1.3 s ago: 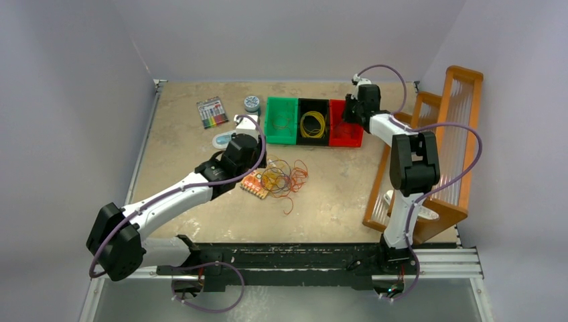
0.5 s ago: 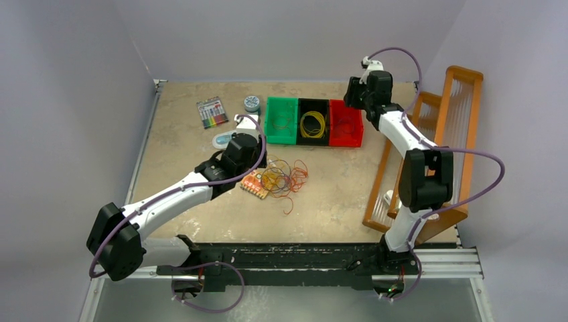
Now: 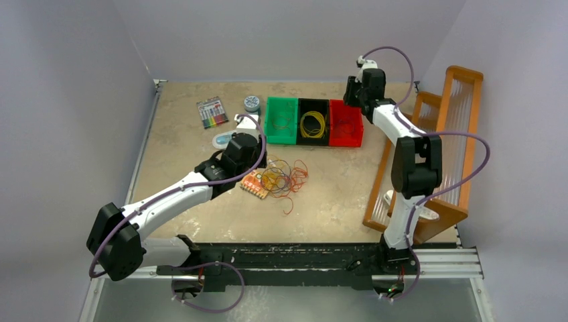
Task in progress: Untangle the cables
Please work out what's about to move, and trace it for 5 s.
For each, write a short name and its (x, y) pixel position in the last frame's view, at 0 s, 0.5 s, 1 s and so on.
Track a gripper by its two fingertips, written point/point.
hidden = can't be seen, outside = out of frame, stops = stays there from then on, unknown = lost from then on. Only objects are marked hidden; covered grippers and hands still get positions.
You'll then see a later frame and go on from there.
robot's left gripper: (252, 151)/(266, 152) (252, 151)/(265, 153) (252, 151)/(265, 153) (252, 152)/(266, 153) (252, 152)/(266, 153) (250, 151)/(265, 153) (250, 152)/(266, 153) (256, 154)/(271, 157) (259, 170)/(272, 172) (261, 173)/(267, 174) (261, 169)/(262, 169)
robot's right gripper: (346, 97)/(353, 97) (348, 103)/(350, 103) (346, 106)/(346, 106) (341, 123)/(341, 123) (341, 113)/(345, 113) (345, 101)/(354, 101) (343, 120)/(347, 120) (316, 116)/(322, 113) (304, 130)/(310, 126) stops

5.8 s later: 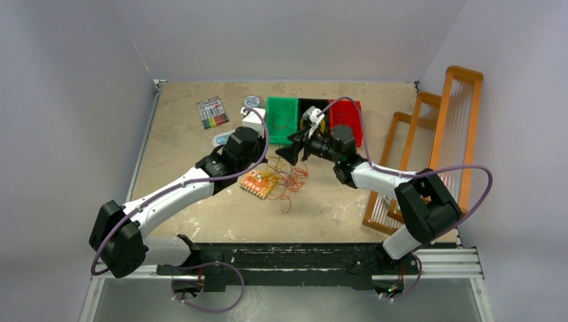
thin purple cable: (279, 172) (279, 162) (278, 153) (277, 142) (275, 122) (269, 100) (256, 74) (251, 62) (255, 62) (242, 50) (231, 46)
robot's left gripper: (265, 145)/(266, 145) (267, 135)/(268, 135) (267, 130)/(268, 130) (268, 108)/(269, 108) (263, 81)/(264, 81) (254, 64)/(255, 64) (235, 28)/(237, 28) outside outside outside outside
robot's right gripper: (276, 150)/(287, 137) (271, 150)/(281, 137) (263, 160)/(270, 148) (263, 160)/(266, 156) (267, 168)/(270, 164) (269, 171)/(272, 168) (271, 176)/(275, 172) stops

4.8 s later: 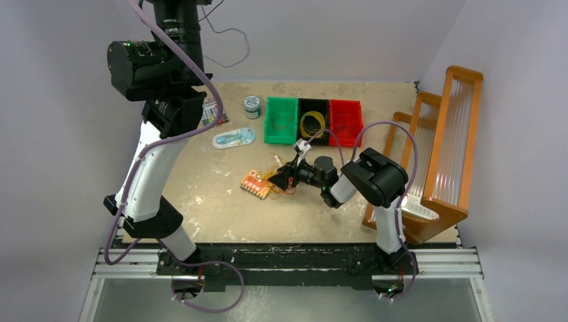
thin purple cable: (225, 34) (241, 70) (229, 64) (230, 68) (232, 71) (224, 70) (230, 73) (250, 90) (267, 109) (280, 124) (286, 132)
robot's left gripper: outside outside outside outside outside outside outside (214, 24)/(216, 24) (249, 75)/(250, 75) (270, 98)/(271, 98) (284, 107)/(285, 107)
robot's right gripper: (269, 177)/(277, 169) (268, 163)/(276, 153) (277, 148)/(288, 136) (275, 138)/(288, 121) (260, 118)/(266, 109) (251, 121)/(258, 104) (248, 106)/(248, 106) (261, 99)/(261, 99) (297, 101)/(297, 101) (297, 116)/(297, 116) (297, 110)/(298, 110)

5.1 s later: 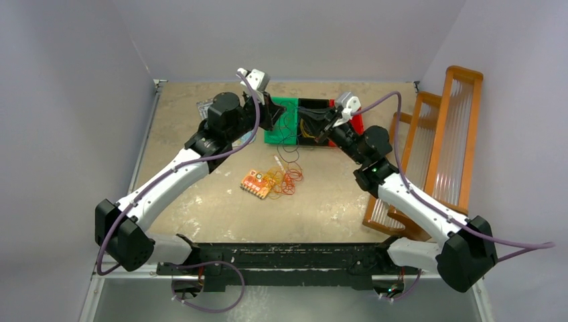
thin purple cable: (288, 133) (292, 133) (293, 136) (303, 125) (334, 101) (346, 107) (349, 110) (347, 114) (343, 120) stops
robot's left gripper: (285, 107)/(286, 108) (288, 107)/(289, 107) (290, 110)/(291, 111) (280, 109)/(284, 112) (261, 123)/(268, 125) (258, 132)/(265, 133) stops
robot's right gripper: (299, 109)/(299, 109) (296, 108)/(299, 105) (294, 109)/(295, 107) (304, 102)/(304, 102) (344, 87)/(344, 87) (361, 88)/(361, 88) (366, 88)/(366, 88) (362, 94)/(362, 94) (360, 102)/(360, 102) (356, 113)/(356, 113) (352, 106)/(352, 106)

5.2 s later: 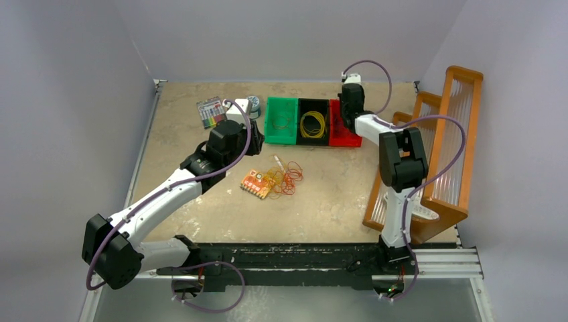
robot's right gripper: (350, 108)/(350, 108) (348, 118)/(348, 118) (347, 114)/(352, 113) (346, 106)/(359, 104) (347, 106)/(354, 105) (344, 113)/(345, 113) (339, 112)/(339, 112) (340, 103)/(345, 102) (348, 99)/(357, 98) (350, 109)/(359, 109) (353, 110)/(362, 109)

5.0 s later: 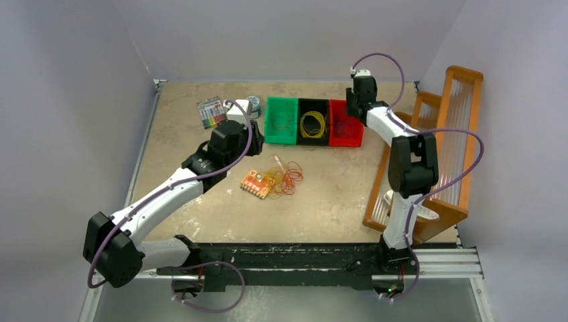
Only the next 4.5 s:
robot's left gripper: (256, 137)/(264, 138) (256, 137)/(264, 138) (256, 137)/(264, 138) (256, 137)/(264, 138) (256, 137)/(264, 138) (255, 137)/(263, 138) (259, 144)/(269, 145) (263, 152)/(272, 152) (251, 147)/(261, 147) (251, 149)/(261, 148)
robot's right gripper: (353, 110)/(362, 109) (352, 111)/(360, 110) (349, 111)/(357, 110) (347, 117)/(354, 116) (339, 118)/(346, 117) (348, 99)/(357, 98) (342, 104)/(351, 102) (303, 133)/(311, 128) (278, 169)/(284, 162) (277, 180)/(283, 173)

